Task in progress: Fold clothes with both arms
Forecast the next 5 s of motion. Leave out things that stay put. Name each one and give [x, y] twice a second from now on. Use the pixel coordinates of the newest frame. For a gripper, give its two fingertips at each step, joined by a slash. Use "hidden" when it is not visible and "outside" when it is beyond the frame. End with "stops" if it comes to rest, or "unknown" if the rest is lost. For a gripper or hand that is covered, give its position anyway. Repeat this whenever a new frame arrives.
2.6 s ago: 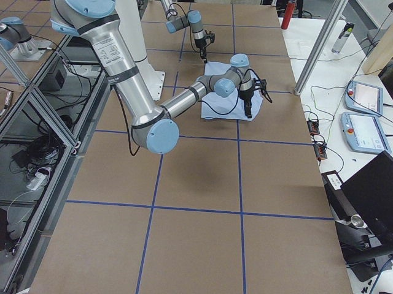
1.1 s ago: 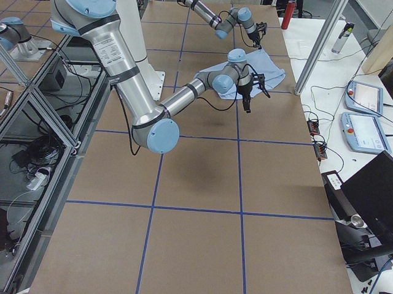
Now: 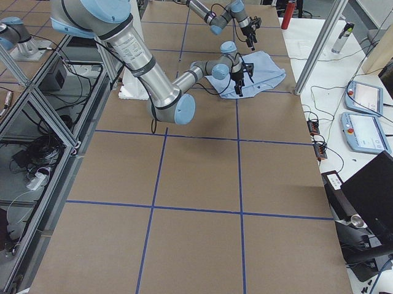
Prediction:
light blue shirt: [244, 75] [244, 75] [244, 75] [244, 75] [244, 75] [244, 75] [241, 77] [230, 86] [223, 91] stops
robot's right gripper: [243, 87]/[241, 96] [239, 92]/[238, 99] [237, 94]/[236, 100] [237, 95]/[236, 100] [237, 96]/[236, 99] [236, 96]/[236, 97] [229, 95]/[229, 96] [204, 98]/[204, 98] [194, 106]/[194, 106] [192, 99]/[191, 107] [185, 95]/[185, 105]

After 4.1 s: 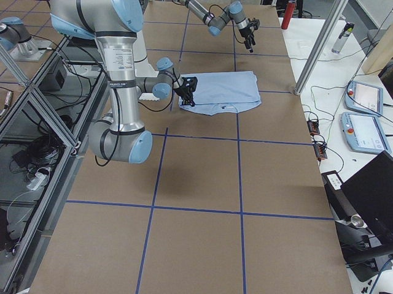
robot's right gripper: [194, 105]/[194, 106] [191, 98]/[189, 106] [183, 95]/[184, 105] [183, 98]/[185, 102] [185, 99]/[185, 100] [187, 100]/[187, 100] [185, 109]/[185, 109] [184, 106]/[184, 109] [186, 100]/[186, 109] [187, 103]/[187, 108] [187, 105]/[187, 106]

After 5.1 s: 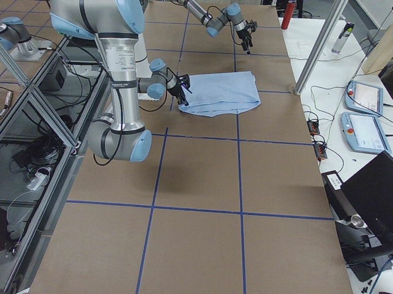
robot's right gripper: [187, 105]/[187, 105] [189, 104]/[189, 104] [188, 110]/[188, 110] [188, 108]/[187, 112] [191, 98]/[188, 109] [199, 98]/[199, 108] [202, 102]/[202, 110] [204, 105]/[205, 113] [206, 109]/[207, 117] [208, 114]/[210, 122] [214, 106]/[215, 116]

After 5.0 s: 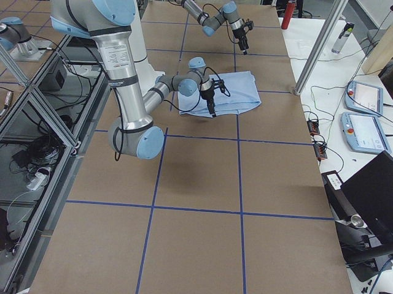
robot's left gripper: [246, 50]/[244, 56] [221, 60]/[220, 62] [195, 69]/[196, 70] [183, 75]/[185, 76] [180, 77]/[182, 77] [176, 78]/[178, 79] stops
robot's right gripper: [214, 107]/[215, 116] [213, 101]/[214, 114] [212, 98]/[211, 112] [213, 98]/[211, 112] [213, 99]/[211, 113] stops

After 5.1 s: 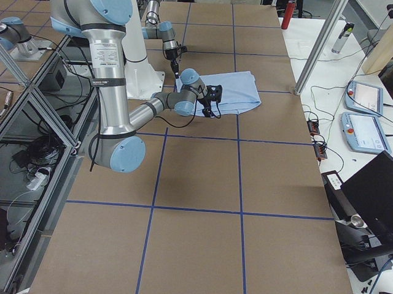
robot's right gripper: [214, 102]/[212, 115] [212, 98]/[208, 111] [201, 89]/[195, 100] [190, 90]/[184, 99] [189, 99]/[183, 106] [190, 102]/[184, 109] [189, 102]/[185, 108] [189, 103]/[185, 108] [189, 103]/[184, 109] [188, 104]/[185, 109] [187, 105]/[186, 106]

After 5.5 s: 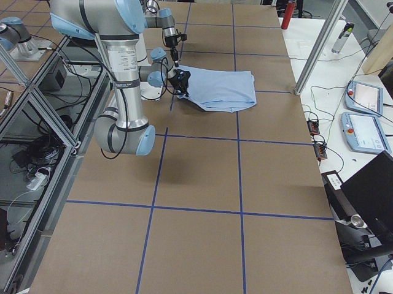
light blue shirt: [218, 89] [208, 83] [205, 81] [205, 83] [207, 85] [208, 86] stops
robot's left gripper: [177, 68]/[177, 68] [173, 50]/[173, 50] [170, 40]/[170, 40] [172, 43]/[172, 43] [184, 46]/[184, 46] [203, 56]/[203, 56] [217, 56]/[217, 56] [225, 64]/[225, 64] [226, 65]/[226, 65] [227, 60]/[227, 64] [227, 58]/[227, 63]
robot's right gripper: [188, 96]/[188, 96] [184, 83]/[184, 83] [177, 74]/[177, 75] [189, 76]/[189, 77] [204, 80]/[204, 81] [214, 85]/[214, 85] [222, 88]/[222, 88] [224, 94]/[224, 94] [227, 92]/[224, 96] [225, 81]/[221, 91] [213, 81]/[212, 90]

